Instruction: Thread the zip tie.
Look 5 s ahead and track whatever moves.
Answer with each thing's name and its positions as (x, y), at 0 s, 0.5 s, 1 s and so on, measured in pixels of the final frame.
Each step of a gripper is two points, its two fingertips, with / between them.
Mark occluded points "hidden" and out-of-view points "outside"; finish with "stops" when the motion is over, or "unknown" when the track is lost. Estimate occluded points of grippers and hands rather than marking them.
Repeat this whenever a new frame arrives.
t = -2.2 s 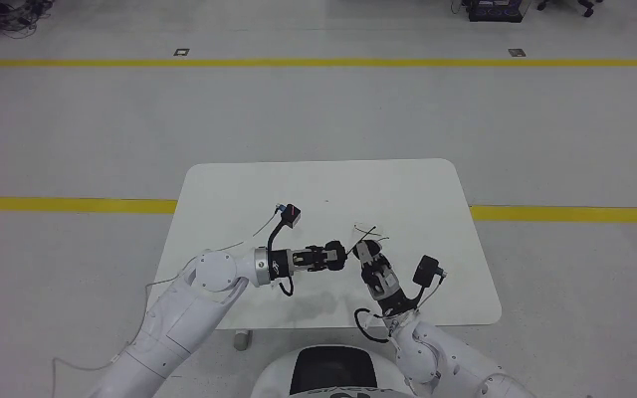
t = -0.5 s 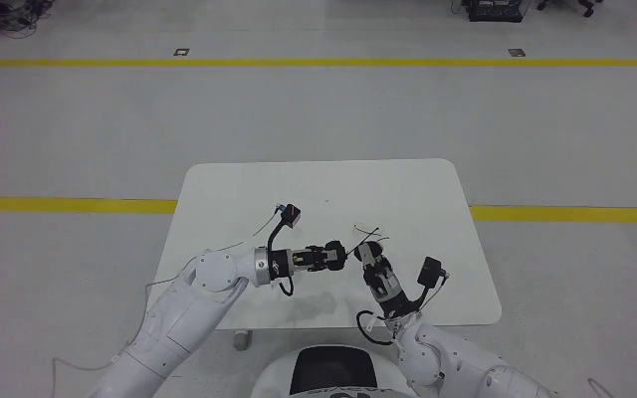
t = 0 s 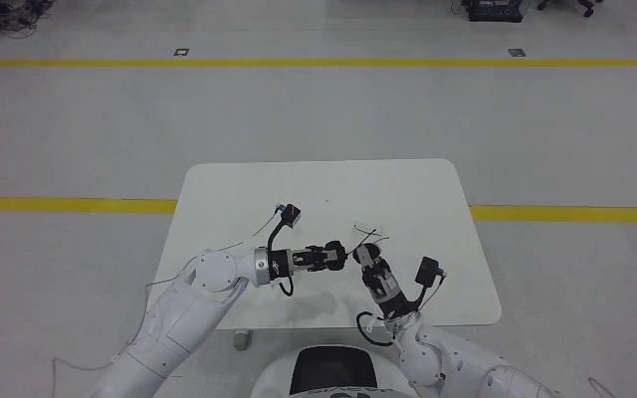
black zip tie: (358, 244) (357, 245) (356, 246) (356, 250) (356, 251) (352, 250) (345, 249) (338, 248) (338, 248) (345, 251) (361, 249)
robot's left gripper: (346, 254)/(346, 253) (346, 254)/(346, 253) (346, 254)/(346, 253) (346, 254)/(346, 253) (346, 254)/(346, 253) (340, 257)/(340, 256) (337, 253)/(337, 253) (331, 250)/(331, 250) (332, 251)/(331, 251) (337, 254)/(337, 254) (354, 251)/(354, 251)
robot's right gripper: (358, 245)/(358, 244) (354, 248)/(354, 247) (353, 248)/(354, 248) (361, 266)/(374, 248) (361, 274)/(377, 250) (360, 272)/(369, 256) (362, 264)/(369, 254) (366, 247)/(371, 252) (413, 228)/(391, 252) (440, 247)/(400, 266) (428, 252)/(382, 281)

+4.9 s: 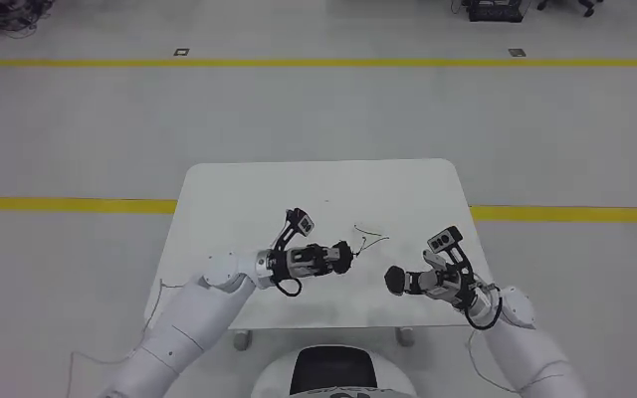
black zip tie: (360, 250) (366, 246) (371, 242) (373, 240) (373, 240) (373, 240) (371, 241) (371, 241) (374, 243) (377, 246) (379, 249)
robot's left gripper: (352, 254)/(352, 254) (359, 252)/(359, 251) (367, 247)/(367, 247) stops
robot's right gripper: (428, 252)/(384, 279) (423, 248)/(376, 275) (419, 248)/(368, 273) (393, 249)/(367, 263) (386, 248)/(369, 257) (382, 247)/(368, 254) (376, 248)/(372, 250) (379, 245)/(371, 248) (375, 246)/(375, 247) (381, 245)/(380, 245) (381, 248)/(381, 248)

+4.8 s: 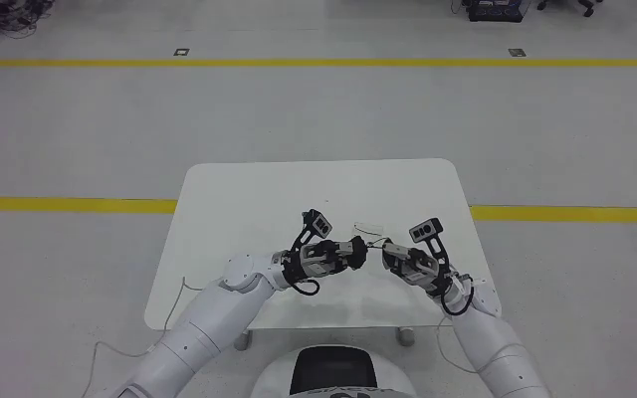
robot's right gripper: (382, 246)/(382, 246) (381, 249)/(380, 249) (379, 251)/(379, 251) (376, 253)/(376, 253) (374, 255)/(373, 255) (372, 256)/(372, 256) (387, 249)/(362, 267) (382, 248)/(360, 266) (384, 246)/(361, 262) (412, 247)/(378, 259) (382, 242)/(390, 234)

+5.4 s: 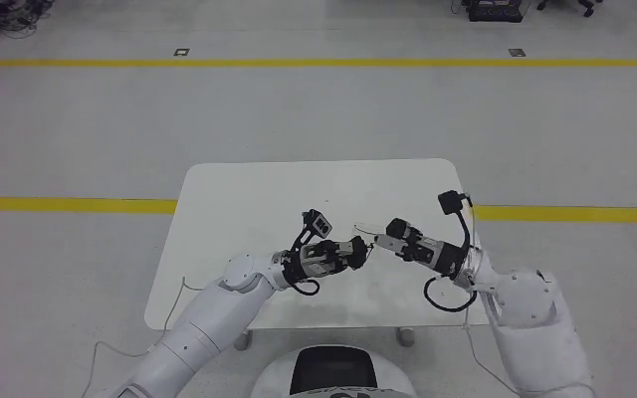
robot's right gripper: (376, 241)/(387, 229) (414, 211)/(419, 203) (399, 208)/(427, 194) (400, 215)/(433, 198) (373, 241)/(411, 205) (374, 242)/(410, 206) (374, 263)/(407, 220) (371, 269)/(393, 232) (361, 261)/(374, 238) (360, 254)/(365, 243) (361, 250)/(362, 249)

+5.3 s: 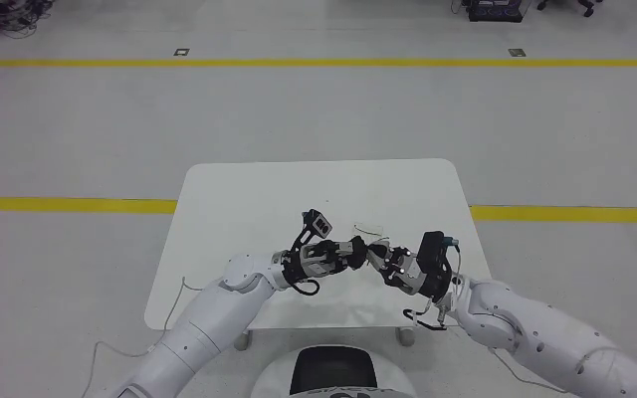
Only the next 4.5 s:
robot's right gripper: (362, 251)/(362, 251) (361, 255)/(361, 254) (359, 257)/(359, 257) (358, 267)/(367, 246) (364, 256)/(364, 255) (364, 255)/(364, 255) (360, 261)/(360, 260) (362, 260)/(362, 259) (381, 242)/(382, 240) (389, 256)/(412, 223)

